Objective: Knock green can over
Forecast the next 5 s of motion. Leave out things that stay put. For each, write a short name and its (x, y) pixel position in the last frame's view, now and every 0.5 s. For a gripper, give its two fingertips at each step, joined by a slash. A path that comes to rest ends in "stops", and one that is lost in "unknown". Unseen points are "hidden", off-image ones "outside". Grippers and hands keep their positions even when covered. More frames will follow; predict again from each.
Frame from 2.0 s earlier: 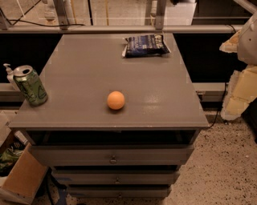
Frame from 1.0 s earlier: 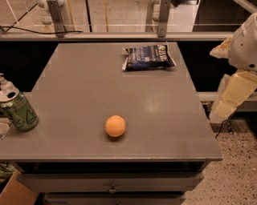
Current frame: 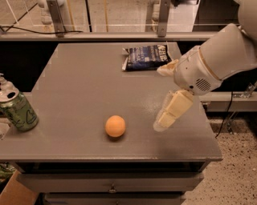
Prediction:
orange: (115, 126) (115, 126) (115, 126) (115, 126) (114, 125) (100, 109) (90, 99) (84, 99) (79, 100) (72, 100) (73, 100)
robot gripper: (157, 129)/(158, 70) (141, 131)/(141, 74) (132, 131)/(131, 75) (122, 130)/(121, 76) (110, 128)/(108, 78) (94, 129)/(93, 81) (80, 129)/(80, 82) (68, 129)/(68, 81) (56, 128)/(57, 80) (42, 130)/(46, 82) (43, 130)/(47, 82)

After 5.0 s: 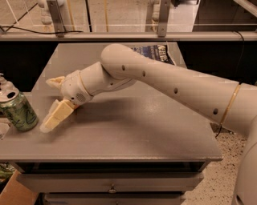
green can: (19, 110) (19, 110) (19, 110) (19, 110) (19, 110) (16, 109) (14, 107) (18, 103) (29, 92) (37, 76) (49, 63)
robot gripper: (43, 130)/(47, 82) (40, 125)/(40, 75) (35, 123)/(32, 72) (31, 125)/(29, 78) (26, 127)/(26, 85) (21, 123)/(21, 92) (16, 119)/(17, 99) (21, 116)/(22, 96) (34, 106)/(33, 88) (44, 90)/(44, 72) (57, 78)/(55, 60)

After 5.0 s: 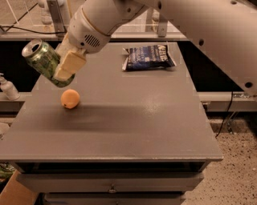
green can: (49, 63) (71, 63) (87, 71) (98, 79) (106, 87) (112, 93) (116, 99) (118, 102) (119, 102) (117, 104) (117, 105)
robot gripper: (57, 78)/(55, 60) (80, 77)/(78, 60) (96, 83)/(95, 66) (106, 90)/(106, 74) (113, 96)/(114, 81) (118, 102)/(119, 86) (122, 108)/(123, 92) (123, 111)/(125, 95) (124, 110)/(125, 92) (122, 121)/(126, 81) (122, 123)/(127, 75)

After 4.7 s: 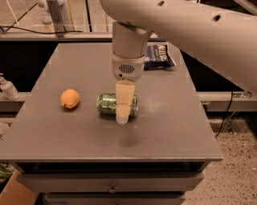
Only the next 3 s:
robot gripper: (122, 122)/(126, 78) (122, 123)/(128, 73) (120, 121)/(127, 66) (127, 120)/(134, 62) (142, 121)/(145, 59) (157, 123)/(157, 57) (167, 126)/(166, 56)

